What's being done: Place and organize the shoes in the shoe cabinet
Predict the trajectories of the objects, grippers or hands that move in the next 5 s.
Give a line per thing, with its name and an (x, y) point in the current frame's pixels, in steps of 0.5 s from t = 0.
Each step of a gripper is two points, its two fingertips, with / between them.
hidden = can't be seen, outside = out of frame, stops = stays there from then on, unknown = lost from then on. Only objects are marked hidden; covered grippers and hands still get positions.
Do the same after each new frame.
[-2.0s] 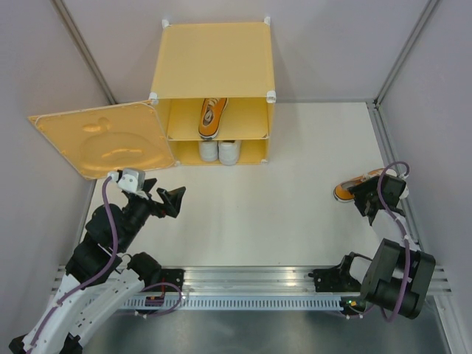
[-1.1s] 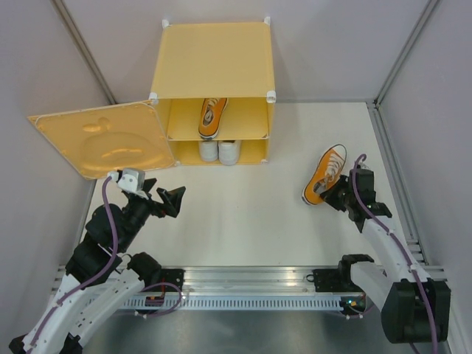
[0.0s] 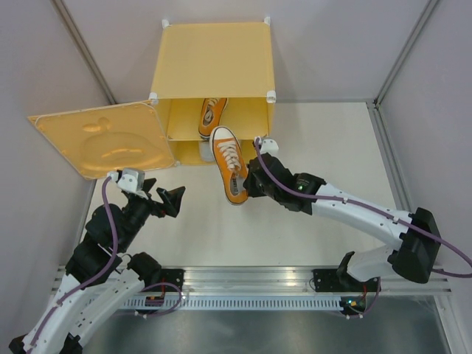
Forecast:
orange sneaker: (229, 164) (241, 140) (241, 123) (236, 118) stops
robot's right gripper: (246, 184)/(246, 184) (255, 162)/(255, 162) (247, 140)/(247, 140) (242, 132)/(242, 132) (242, 127)/(242, 127) (237, 124)/(243, 126) (231, 128)/(239, 130) (232, 134)/(236, 135) (222, 154)/(222, 154) (227, 158)/(227, 158) (229, 150)/(229, 150)

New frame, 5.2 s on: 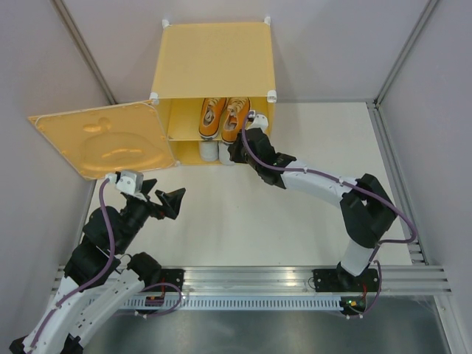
robot's left gripper: (157, 179)/(183, 187) (156, 179)/(183, 187) (156, 179)/(182, 188) (156, 179)/(183, 188) (156, 179)/(183, 188) (156, 179)/(183, 186) (165, 175)/(192, 182) (163, 123)/(193, 126) (95, 75)/(136, 69) (62, 97)/(93, 83) (64, 106)/(93, 91)
robot's right gripper: (230, 148)/(230, 148) (234, 141)/(234, 141) (235, 140)/(235, 140) (234, 138)/(234, 138) (233, 138)/(237, 139) (230, 156)/(235, 156) (264, 180)/(270, 179) (291, 188)/(301, 187) (295, 186)/(307, 185) (293, 189)/(305, 188) (288, 192)/(299, 190)

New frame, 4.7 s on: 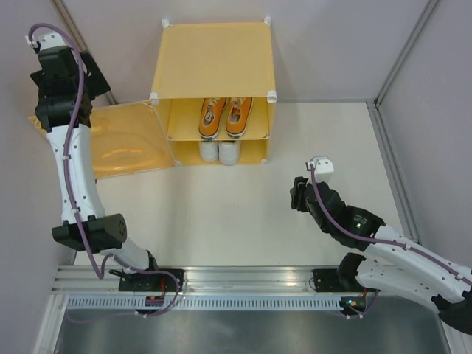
yellow cabinet door: (109, 138) (109, 138) (109, 141) (114, 150) (144, 170) (188, 172) (207, 147) (215, 139) (215, 135) (215, 136) (214, 140)
robot's left gripper: (65, 97)/(96, 83) (65, 108)/(93, 94) (69, 112)/(97, 98) (73, 124)/(101, 110) (88, 146)/(116, 132) (103, 157)/(131, 145) (136, 162)/(161, 158) (163, 173)/(188, 177) (168, 170)/(193, 172) (167, 173)/(192, 176) (167, 173)/(191, 176)
robot's right gripper: (290, 191)/(302, 189) (287, 193)/(298, 191) (286, 194)/(297, 192) (285, 193)/(297, 191) (286, 193)/(298, 191) (287, 193)/(298, 191) (295, 188)/(307, 188) (275, 171)/(276, 171) (267, 133)/(267, 133) (273, 109)/(273, 109) (276, 111)/(281, 113)

